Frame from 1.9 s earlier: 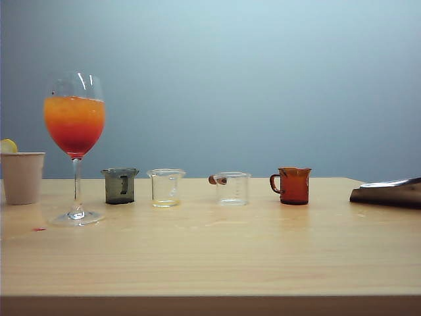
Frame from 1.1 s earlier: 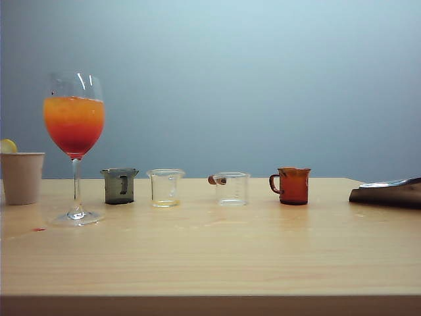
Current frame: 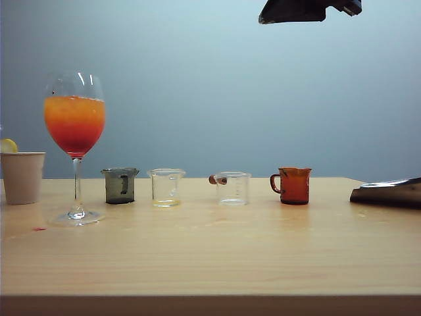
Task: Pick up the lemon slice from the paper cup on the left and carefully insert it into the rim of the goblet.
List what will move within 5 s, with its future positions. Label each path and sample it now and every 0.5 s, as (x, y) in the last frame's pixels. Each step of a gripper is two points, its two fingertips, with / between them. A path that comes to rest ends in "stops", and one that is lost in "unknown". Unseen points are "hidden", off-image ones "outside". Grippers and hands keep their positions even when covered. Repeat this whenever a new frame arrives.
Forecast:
lemon slice: (7, 150) (6, 150) (6, 151) (7, 152) (8, 152) (9, 136) (12, 107) (40, 55) (41, 10) (51, 33) (58, 47)
robot's left gripper: outside outside/(19, 143) outside/(10, 137) outside/(14, 137) outside/(16, 145) (9, 145)/(12, 144) (10, 111)/(12, 110) (51, 43)/(52, 41) outside (50, 21)/(50, 19) (65, 37)/(65, 35)
robot's right gripper: (259, 24)/(259, 24) (257, 33)/(257, 33) (256, 37)/(256, 37) (256, 38)/(256, 38) (256, 37)/(256, 37) (256, 37)/(256, 37) (255, 36)/(255, 36) (225, 5)/(225, 5) outside outside outside

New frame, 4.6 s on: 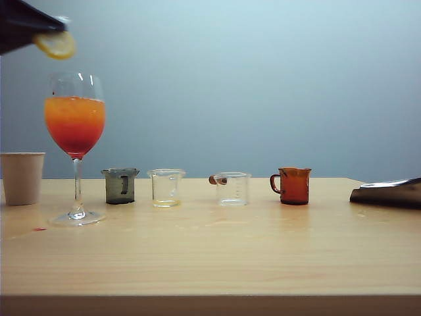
lemon slice: (55, 43) (58, 48) (56, 51) (57, 65) (47, 63) (46, 68) (48, 62) (57, 60) (56, 63) (51, 67) (50, 73)
robot's left gripper: (63, 29)/(64, 27) (65, 34)/(65, 32) (63, 36)/(64, 34) (64, 52)/(65, 50) (52, 53)/(53, 51) (53, 58)/(54, 56) (56, 46)/(57, 45) (58, 47)/(59, 46) (63, 48)/(64, 46) (58, 55)/(59, 54) (58, 63)/(59, 62)

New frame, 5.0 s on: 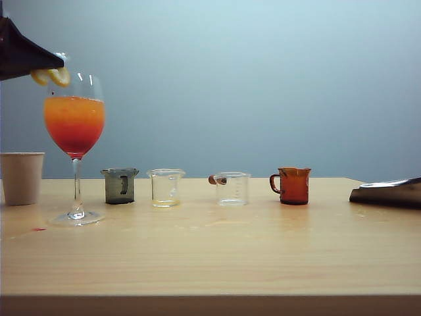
lemon slice: (50, 73) (49, 76) (53, 77) (59, 76) (60, 71) (58, 73) (59, 76) stops
robot's left gripper: (58, 64)/(59, 63) (57, 65)/(58, 64) (59, 66)/(60, 65) (70, 68)/(72, 67) (70, 60)/(72, 59) (68, 64)/(69, 63) (67, 64)/(68, 64) (74, 68)/(75, 67) (75, 69)/(76, 68) (61, 61)/(76, 46) outside
robot's right gripper: outside outside outside outside outside outside outside (202, 4)/(202, 4) (201, 4)/(201, 4) (200, 3)/(200, 3) outside

